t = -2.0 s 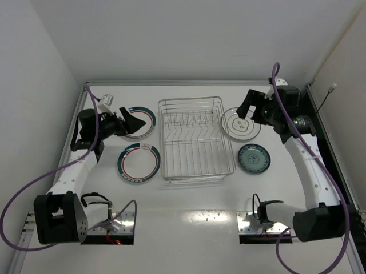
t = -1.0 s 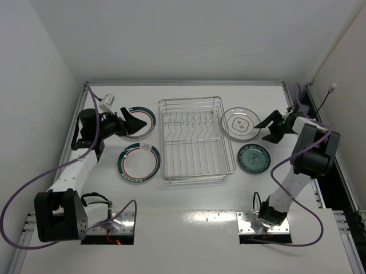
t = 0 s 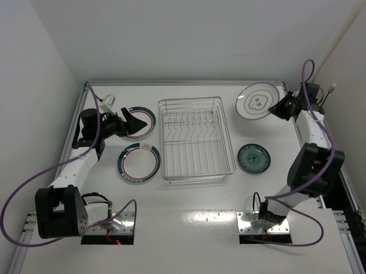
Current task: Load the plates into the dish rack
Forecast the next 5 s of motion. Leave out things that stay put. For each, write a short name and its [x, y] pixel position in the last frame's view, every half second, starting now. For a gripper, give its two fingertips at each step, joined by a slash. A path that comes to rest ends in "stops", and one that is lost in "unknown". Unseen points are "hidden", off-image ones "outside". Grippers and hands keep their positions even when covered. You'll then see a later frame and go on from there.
white plate with thin dark rim: [257, 101] [235, 92] [228, 104] [220, 111] [216, 115] [216, 118] stops
small blue-green patterned plate: [254, 159] [254, 159] [254, 159] [254, 159] [254, 159] [254, 159] [254, 159] [254, 159] [254, 159] [253, 152] [254, 128]
robot's right gripper: [270, 110]/[270, 110] [253, 96]/[253, 96] [243, 107]/[243, 107] [232, 112]/[232, 112] [224, 117]/[224, 117] [217, 125]/[221, 126] [240, 132]/[248, 135] [259, 160]/[262, 166] [258, 168]/[260, 174] [253, 170]/[253, 170] [272, 139]/[272, 139]

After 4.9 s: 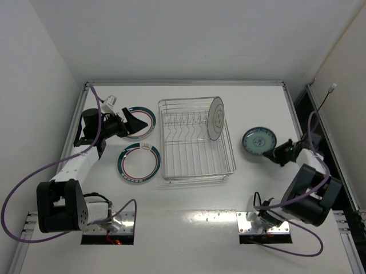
small blue-green patterned plate: [259, 141] [239, 86] [210, 95] [210, 101] [210, 110] [209, 118] [208, 122] stops
robot's left gripper: [137, 127]/[147, 124] [136, 127]/[147, 124] [137, 127]/[147, 124] [137, 127]/[147, 124] [137, 127]/[147, 124] [137, 127]/[147, 124] [136, 126]/[147, 123] [133, 128]/[145, 124] [111, 158]/[123, 144] [116, 174]/[127, 158] [123, 177]/[129, 166]
robot's right gripper: [264, 153]/[264, 153] [250, 98]/[250, 98] [224, 103]/[224, 103] [222, 105]/[222, 105] [221, 111]/[221, 111] [215, 120]/[215, 120] [209, 128]/[212, 128] [208, 118]/[216, 119] [196, 118]/[208, 119] [195, 121]/[207, 121] [197, 122]/[208, 122]

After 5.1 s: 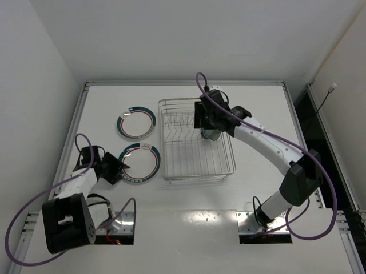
plate with green and red rim: [139, 163] [142, 156] [136, 138] [138, 136] [139, 124] [146, 119] [151, 129] [152, 123] [173, 108] [202, 99] [212, 109]
robot's left gripper: [124, 175]/[129, 168] [126, 168]/[126, 168] [118, 144]/[118, 144] [121, 137]/[121, 137] [118, 125]/[118, 125] [125, 118]/[125, 118] [132, 117]/[132, 117] [132, 118]/[132, 118] [125, 120]/[125, 120] [116, 133]/[116, 133] [116, 137]/[118, 136]
robot's right gripper: [197, 122]/[209, 123] [198, 123]/[209, 124] [195, 125]/[205, 125] [174, 127]/[182, 127] [165, 133]/[171, 133] [162, 135]/[165, 139] [163, 135]/[164, 139] [164, 136]/[164, 136] [170, 114]/[170, 114] [220, 116]/[220, 116] [226, 116]/[226, 116]

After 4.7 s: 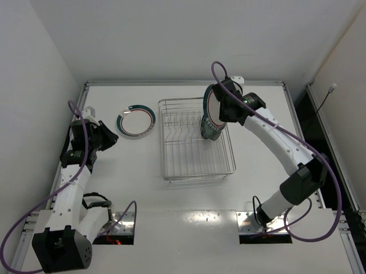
plate with green and red rim: [214, 107] [210, 110] [206, 114] [204, 118] stops
plate with green and red rim: [136, 121] [136, 121] [136, 121] [136, 121] [136, 121] [136, 121] [136, 121] [135, 120] [132, 105] [152, 97] [171, 109]
robot's left gripper: [116, 137]/[117, 136] [114, 138]/[120, 135] [111, 139]/[123, 134] [110, 141]/[123, 134] [111, 143]/[124, 135] [123, 150]/[132, 138] [125, 143]/[130, 136] [126, 128]/[126, 128] [107, 105]/[107, 105] [130, 103]/[130, 103] [162, 119]/[162, 119]
robot's right gripper: [228, 116]/[228, 116] [221, 116]/[221, 116] [215, 119]/[215, 119] [209, 126]/[209, 126] [202, 136]/[209, 137] [199, 123]/[208, 124] [196, 122]/[204, 123] [197, 119]/[205, 121] [187, 124]/[197, 124] [184, 125]/[188, 125] [191, 120]/[191, 123]

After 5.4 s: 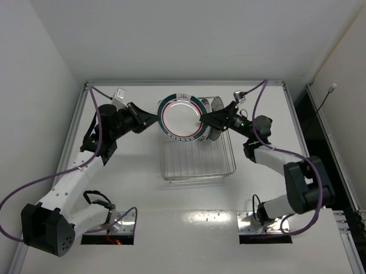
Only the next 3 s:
plate with green and red rim: [182, 118] [183, 109] [194, 113] [201, 107] [206, 111] [202, 115] [199, 119]
robot's left gripper: [159, 117]/[159, 117] [158, 110]/[158, 110] [168, 111]/[168, 111] [158, 110]/[166, 105] [126, 116]/[139, 110] [117, 129]/[131, 124] [115, 135]/[129, 130]
robot's right gripper: [202, 116]/[200, 118] [211, 116]/[213, 118] [207, 118]/[208, 119] [212, 115]/[212, 116] [220, 111]/[220, 111] [213, 113]/[214, 113] [205, 117]/[205, 117]

